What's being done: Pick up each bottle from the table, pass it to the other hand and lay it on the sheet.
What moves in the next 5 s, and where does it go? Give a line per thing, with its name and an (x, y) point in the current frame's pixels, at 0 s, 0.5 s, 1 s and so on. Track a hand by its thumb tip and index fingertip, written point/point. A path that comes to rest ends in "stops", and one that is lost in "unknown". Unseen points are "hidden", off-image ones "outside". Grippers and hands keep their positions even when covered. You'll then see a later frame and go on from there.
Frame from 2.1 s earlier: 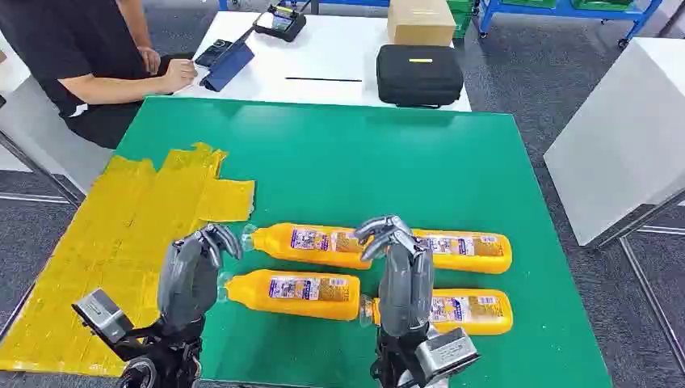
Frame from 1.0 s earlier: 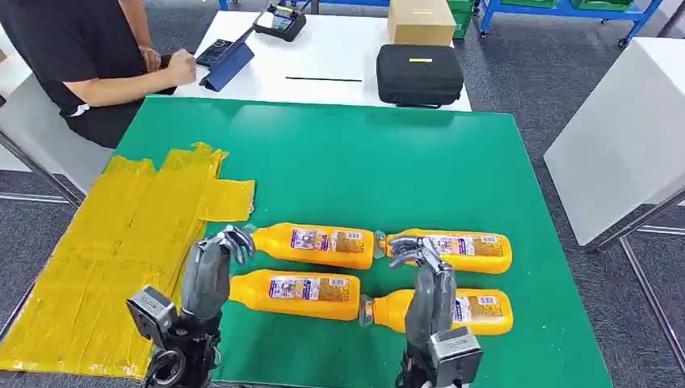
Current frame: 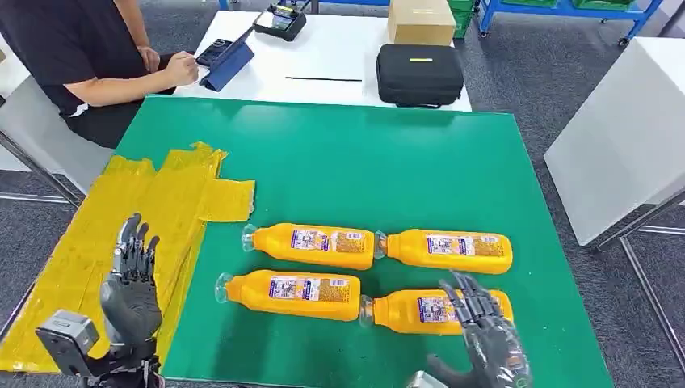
orange detergent bottle: (439, 312) (439, 312) (439, 312) (439, 312) (438, 311) (436, 305) (422, 285) (400, 292) (393, 316) (427, 244) (307, 204)
left robot hand: (118, 283)/(137, 214) (97, 291)/(123, 222) (80, 298)/(110, 229) (77, 300)/(107, 230) (77, 298)/(108, 229) (80, 288)/(111, 219) (82, 271)/(115, 205) (91, 258)/(126, 191) (92, 262)/(127, 196) (150, 261)/(148, 196) (204, 254)/(183, 182)
right robot hand: (430, 359)/(442, 282) (469, 370)/(481, 297) (497, 375)/(508, 305) (477, 360)/(484, 290) (457, 343)/(459, 278) (449, 334)/(448, 280) (433, 312)/(435, 267) (421, 322)/(414, 273) (411, 357)/(408, 301) (418, 291)/(455, 247) (314, 254)/(337, 201)
human hand on the left: (192, 55)/(198, 66) (199, 50)/(206, 52) (205, 49)/(214, 43) (194, 51)/(208, 51) (157, 33)/(176, 37) (150, 25)/(175, 36) (131, 30)/(156, 41) (130, 23)/(156, 29) (137, 13)/(161, 20) stops
human hand on the right: (147, 66)/(154, 72) (145, 63)/(154, 70) (144, 60)/(153, 69) (145, 62)/(153, 70) (147, 68)/(154, 75) (147, 69)/(154, 78) (134, 83)/(141, 91) (132, 76)/(139, 85) (139, 69)/(146, 77) stops

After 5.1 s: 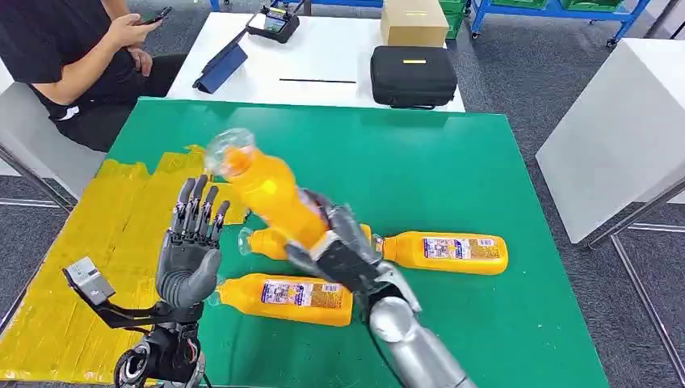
orange detergent bottle: (275, 197) (242, 209) (199, 229) (178, 249) (174, 253) (141, 254) (144, 269) (165, 287) (162, 278) (152, 267) (159, 252)
left robot hand: (215, 252)/(190, 179) (223, 253)/(189, 184) (212, 239)/(183, 177) (210, 247)/(185, 197) (210, 252)/(184, 219) (183, 250)/(129, 238) (176, 272)/(139, 250) (180, 302)/(181, 253) (179, 297)/(172, 235) (177, 287)/(146, 220) (178, 287)/(152, 226)
right robot hand: (288, 249)/(305, 192) (265, 262)/(274, 204) (230, 277)/(234, 211) (217, 285)/(212, 224) (219, 290)/(193, 226) (245, 323)/(246, 251) (263, 355)/(272, 280) (276, 380)/(279, 307) (279, 378)/(281, 305) (285, 369)/(286, 290) (309, 344)/(298, 275)

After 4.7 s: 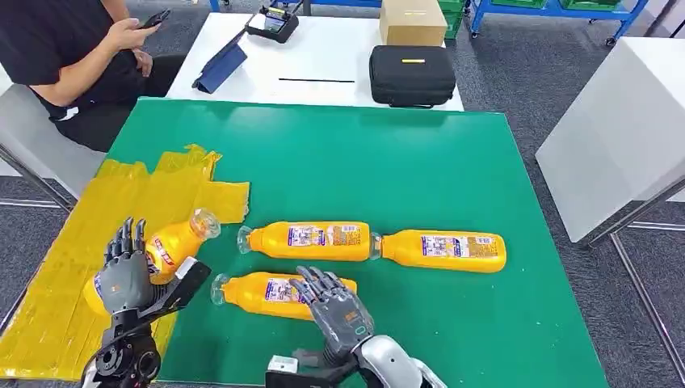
orange detergent bottle: (150, 265) (165, 243) stops
orange detergent bottle: (286, 297) (286, 297) (286, 297) (275, 284) (271, 281) (275, 269) (285, 245) (287, 231) (258, 232) (224, 255) (216, 269)
left robot hand: (174, 286)/(141, 220) (180, 288)/(159, 229) (186, 284)/(168, 227) (191, 276)/(174, 217) (189, 268)/(175, 211) (178, 254)/(176, 210) (167, 240)/(182, 216) (201, 259)/(196, 220) (228, 268)/(208, 227) (236, 273)/(216, 227) (235, 278)/(218, 229)
right robot hand: (294, 354)/(290, 281) (319, 338)/(304, 271) (320, 337)/(308, 272) (304, 318)/(298, 258) (300, 310)/(294, 256) (301, 307)/(301, 256) (307, 304)/(320, 251) (304, 293)/(322, 238) (278, 296)/(295, 238) (254, 315)/(262, 255) (248, 330)/(255, 267)
human hand on the left: (138, 21)/(159, 28) (140, 20)/(159, 26) (139, 21)/(163, 26) (141, 28)/(162, 32) (142, 30)/(162, 34) (142, 27)/(163, 32) (141, 22)/(164, 28) (142, 21)/(165, 26) (150, 25)/(169, 26) (186, 34)/(194, 43) (172, 42)/(178, 53)

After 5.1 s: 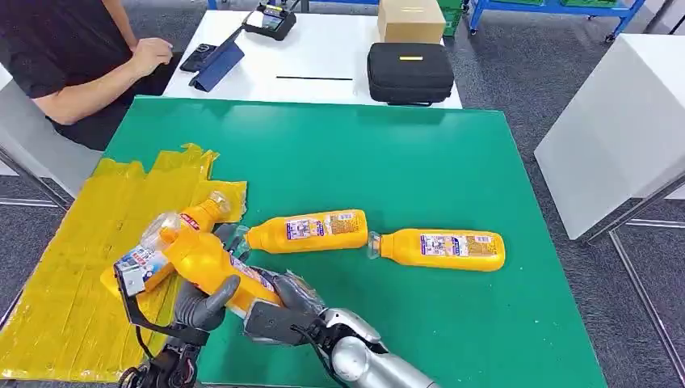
orange detergent bottle: (165, 245) (165, 245) (149, 236) (137, 209) (142, 144) (148, 79) (169, 65) stops
orange detergent bottle: (215, 271) (222, 281) (214, 275) (200, 269) (175, 261) (151, 253) (147, 236) (167, 215) (162, 229) (139, 174) (114, 91)
left robot hand: (234, 279)/(218, 229) (242, 289)/(214, 245) (239, 288)/(213, 244) (231, 281)/(199, 235) (204, 275)/(186, 228) (177, 270)/(173, 222) (174, 255)/(155, 190) (180, 253)/(148, 192) (181, 247)/(165, 191) (71, 256)/(99, 198) (45, 269)/(77, 204)
right robot hand: (247, 332)/(255, 269) (254, 347)/(262, 281) (258, 344)/(269, 275) (284, 334)/(297, 261) (329, 309)/(329, 249) (374, 285)/(362, 237) (362, 290)/(350, 241) (356, 292)/(346, 243) (326, 286)/(342, 220) (344, 265)/(374, 199) (337, 270)/(366, 202)
human hand on the left: (166, 44)/(172, 54) (169, 200)/(158, 210) (147, 224)/(129, 238) (139, 202)/(129, 218) (142, 149)/(146, 159) (144, 95)/(163, 100) (173, 84)/(190, 94) (135, 126)/(135, 137) (147, 193)/(121, 211) (122, 155)/(110, 176) (102, 106)/(114, 127)

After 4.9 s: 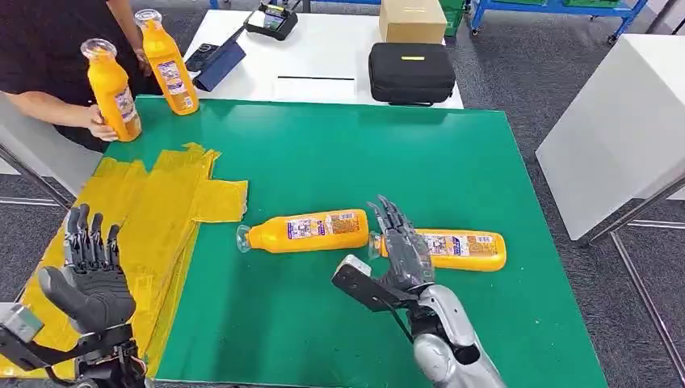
orange detergent bottle: (113, 93) (116, 83) (119, 72) stops
left robot hand: (45, 272)/(77, 208) (48, 256)/(77, 191) (50, 240)/(77, 174) (62, 231)/(89, 166) (74, 227)/(101, 163) (83, 230)/(110, 167) (85, 231)/(114, 171) (91, 227)/(120, 166) (97, 220)/(127, 159) (102, 215)/(133, 153) (105, 214)/(136, 154)
right robot hand: (339, 272)/(369, 204) (330, 259)/(354, 196) (321, 247)/(339, 188) (324, 241)/(341, 186) (327, 242)/(341, 193) (333, 250)/(346, 204) (331, 256)/(345, 211) (328, 256)/(341, 209) (326, 255)/(336, 206) (323, 255)/(331, 205) (322, 260)/(330, 215)
human hand on the left: (102, 107)/(115, 130) (102, 101)/(112, 118) (102, 95)/(109, 106) (110, 120)/(109, 138) (116, 134)/(109, 156) (115, 136)/(106, 159) stops

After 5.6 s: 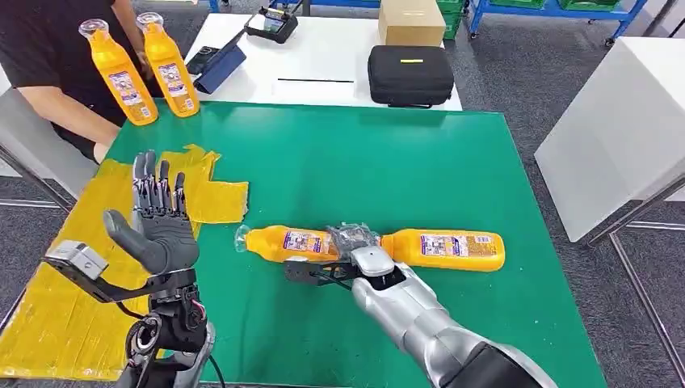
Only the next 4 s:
orange detergent bottle: (303, 244) (303, 245) (303, 245) (302, 234) (300, 178) (302, 150) (281, 149) (232, 164) (192, 196)
left robot hand: (109, 213)/(140, 155) (109, 213)/(140, 155) (109, 213)/(140, 155) (112, 214)/(145, 158) (121, 221)/(165, 172) (125, 222)/(169, 178) (144, 219)/(176, 173) (179, 218)/(186, 168) (205, 223)/(184, 171)
right robot hand: (321, 267)/(327, 228) (321, 267)/(327, 228) (321, 267)/(327, 228) (322, 260)/(329, 219) (326, 223)/(336, 172) (334, 206)/(345, 146) (316, 209)/(327, 147) (273, 226)/(282, 162) (235, 252)/(242, 189)

